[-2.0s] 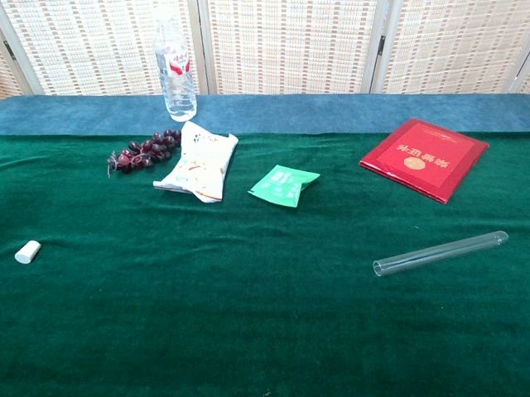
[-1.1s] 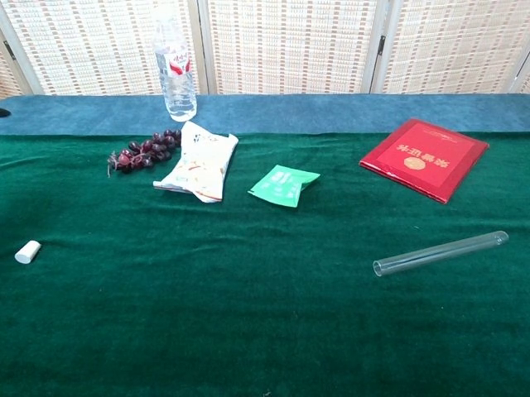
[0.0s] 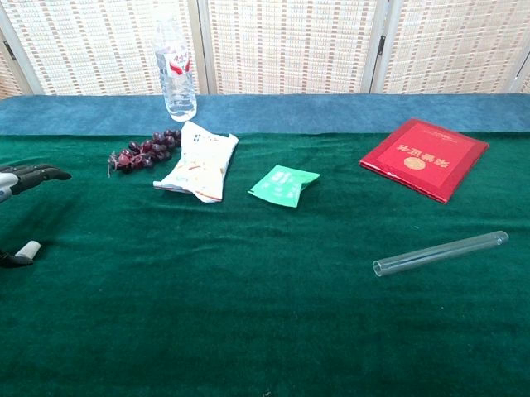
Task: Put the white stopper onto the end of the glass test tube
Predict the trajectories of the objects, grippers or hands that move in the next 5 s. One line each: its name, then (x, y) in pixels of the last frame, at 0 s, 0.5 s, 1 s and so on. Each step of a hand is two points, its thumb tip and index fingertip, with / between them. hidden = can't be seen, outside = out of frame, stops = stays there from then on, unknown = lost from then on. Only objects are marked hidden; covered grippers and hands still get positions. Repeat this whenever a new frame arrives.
white stopper: (27, 251) (27, 250) (24, 241) (23, 238) (23, 237) (23, 237) (23, 237) (24, 237) (23, 225) (29, 199) (22, 197)
left robot hand: (33, 262)/(70, 176) (35, 251)/(69, 169) (27, 234)/(57, 156) (18, 222)/(47, 143) (20, 229)/(43, 166) (22, 248)/(37, 223) (21, 245)/(32, 229) (22, 239)/(32, 229) (21, 227)/(29, 217) (26, 200)/(35, 190) (19, 199)/(27, 189)
right robot hand: outside outside outside outside outside outside outside outside outside (528, 103)/(520, 61) (478, 184)/(462, 165)

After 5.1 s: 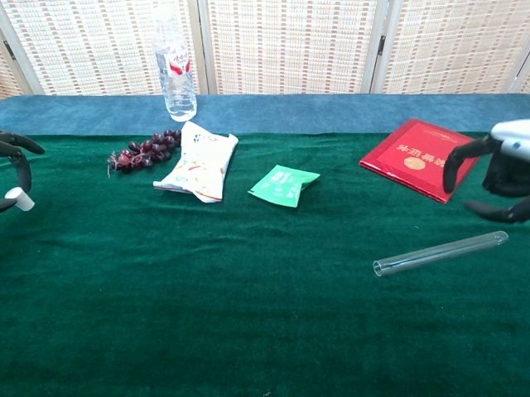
white stopper: (20, 198) (20, 205) (17, 209) (14, 210) (14, 205) (31, 173) (93, 101) (159, 68) (184, 65) (190, 71) (191, 71)
glass test tube: (441, 253) (441, 253) (441, 253) (438, 251) (433, 245) (414, 218) (358, 164) (305, 140) (278, 139) (265, 136) (259, 133)
left robot hand: (17, 200)/(25, 190) (17, 207)/(25, 197) (14, 210)/(22, 200) (11, 211)/(19, 201) (10, 207)/(19, 197) (25, 173)/(35, 163) (82, 100)/(94, 88) (149, 66)/(160, 54) (175, 63)/(187, 51) (179, 68)/(191, 57) (181, 69)/(192, 57)
right robot hand: (465, 204)/(448, 191) (450, 257)/(436, 232) (446, 264)/(434, 240) (443, 260)/(433, 241) (438, 250)/(431, 238) (420, 225)/(414, 212) (364, 171)/(359, 163) (313, 149)/(310, 143) (286, 150)/(283, 143) (273, 146)/(272, 139) (268, 142)/(266, 137)

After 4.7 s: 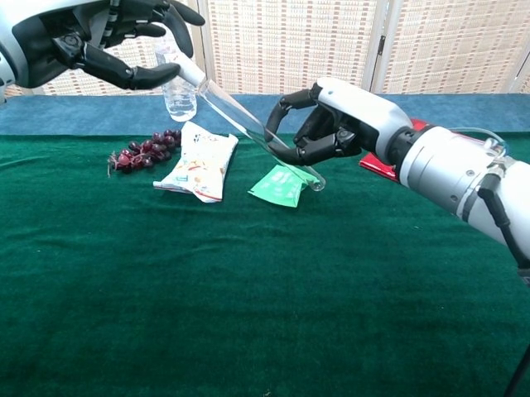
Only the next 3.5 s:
white stopper: (190, 70) (191, 72) (188, 72) (181, 81) (199, 138) (240, 205) (258, 230) (263, 248)
glass test tube: (261, 135) (258, 132) (252, 127) (247, 128) (271, 161) (311, 206) (324, 224) (323, 231)
left robot hand: (179, 68)/(190, 56) (182, 69)/(194, 58) (184, 70)/(194, 59) (184, 72)/(192, 63) (165, 92)/(180, 65) (138, 118)/(160, 67) (125, 127)/(147, 76) (112, 127)/(133, 76)
right robot hand: (270, 144)/(268, 138) (267, 141)/(265, 136) (259, 137)/(257, 130) (254, 136)/(252, 129) (276, 166)/(274, 159) (312, 211)/(309, 201) (327, 222)/(323, 210) (340, 202)/(326, 179)

